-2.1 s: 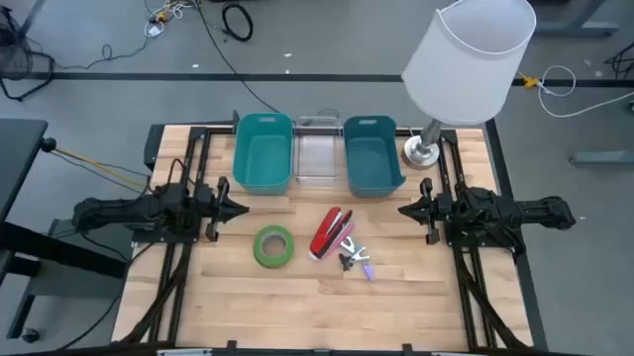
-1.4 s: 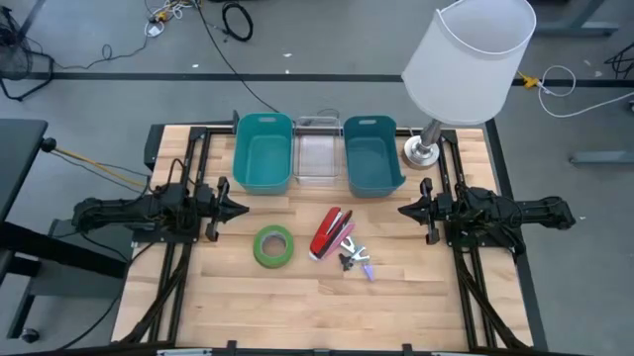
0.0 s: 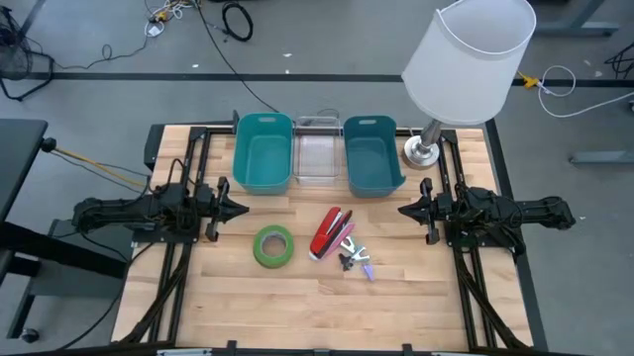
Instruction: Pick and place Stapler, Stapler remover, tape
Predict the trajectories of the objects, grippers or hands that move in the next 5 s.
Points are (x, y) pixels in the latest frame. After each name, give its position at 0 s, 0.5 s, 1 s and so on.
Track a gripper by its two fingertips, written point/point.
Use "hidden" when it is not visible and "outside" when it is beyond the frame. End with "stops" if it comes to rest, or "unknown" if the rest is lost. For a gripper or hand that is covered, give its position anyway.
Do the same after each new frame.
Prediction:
robot's left gripper: (248, 209)/(248, 210) (248, 209)/(248, 210) (248, 209)/(248, 210) (245, 202)/(245, 203) (232, 188)/(232, 188) (217, 170)/(217, 170) (212, 157)/(212, 157) (239, 171)/(239, 171) (258, 193)/(257, 194) (260, 203)/(260, 203) (263, 208)/(263, 209)

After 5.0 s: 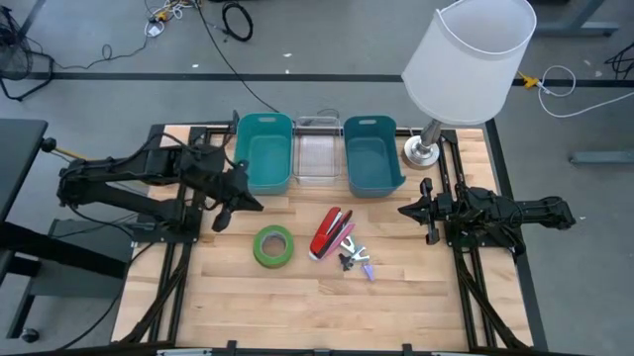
robot's left gripper: (263, 208)/(263, 209) (268, 234)/(268, 234) (260, 258)/(260, 258) (247, 278)/(247, 278) (249, 277)/(246, 281) (261, 274)/(254, 286) (266, 272)/(258, 287) (264, 257)/(257, 272) (260, 250)/(251, 263) (263, 251)/(251, 261) (268, 253)/(252, 267)

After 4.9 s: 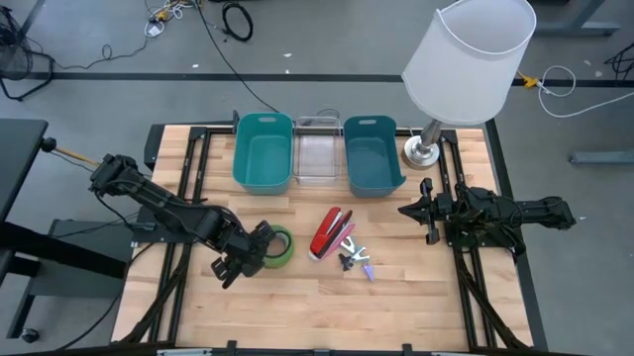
robot's left gripper: (267, 253)/(252, 266) (270, 252)/(254, 267) (277, 252)/(262, 267) (272, 257)/(257, 272) (269, 252)/(255, 267) (269, 248)/(256, 263) (268, 248)/(255, 263) (267, 251)/(258, 261) (265, 252)/(259, 260) stops

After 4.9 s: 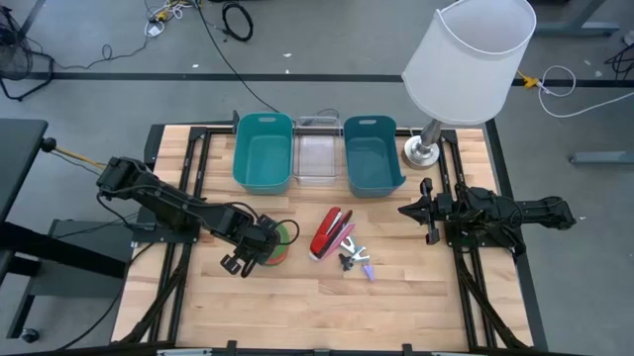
green tape roll: (268, 240) (274, 237) (288, 228) (285, 203) (280, 178) (268, 153) (260, 134) (262, 133) (265, 134) stops
robot's left gripper: (263, 250)/(258, 256) (268, 249)/(264, 255) (281, 241)/(277, 248) (284, 217)/(281, 224) (280, 189)/(279, 196) (273, 165)/(274, 172) (268, 150)/(270, 156) (272, 145)/(274, 151) stops

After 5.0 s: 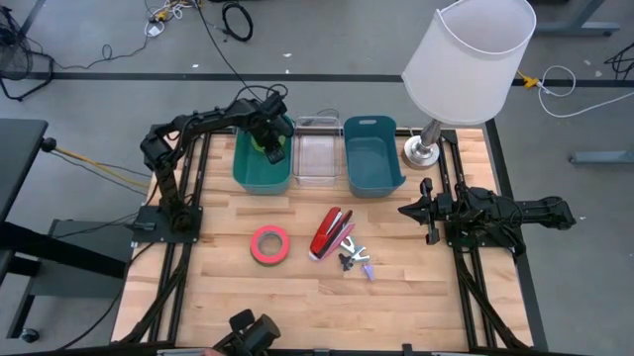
robot's left gripper: (276, 147)/(279, 152) (277, 147)/(281, 154) (275, 146)/(280, 156) (272, 141)/(277, 151) (278, 144)/(282, 156) (284, 154)/(287, 167) (291, 176)/(289, 189) (293, 200)/(291, 208) (290, 223)/(289, 226) (283, 238)/(283, 239) (271, 250)/(271, 250)

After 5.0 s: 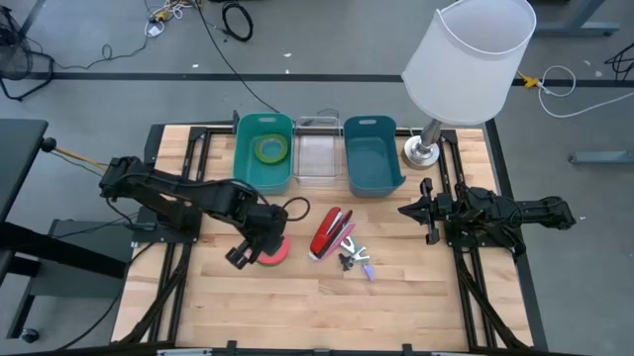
robot's left gripper: (271, 250)/(271, 250) (267, 255)/(266, 255) (258, 260)/(258, 260) (257, 260)/(257, 260) (256, 256)/(256, 256) (261, 257)/(258, 260) (267, 252)/(256, 264) (271, 255)/(261, 266) (264, 253)/(255, 265) stops

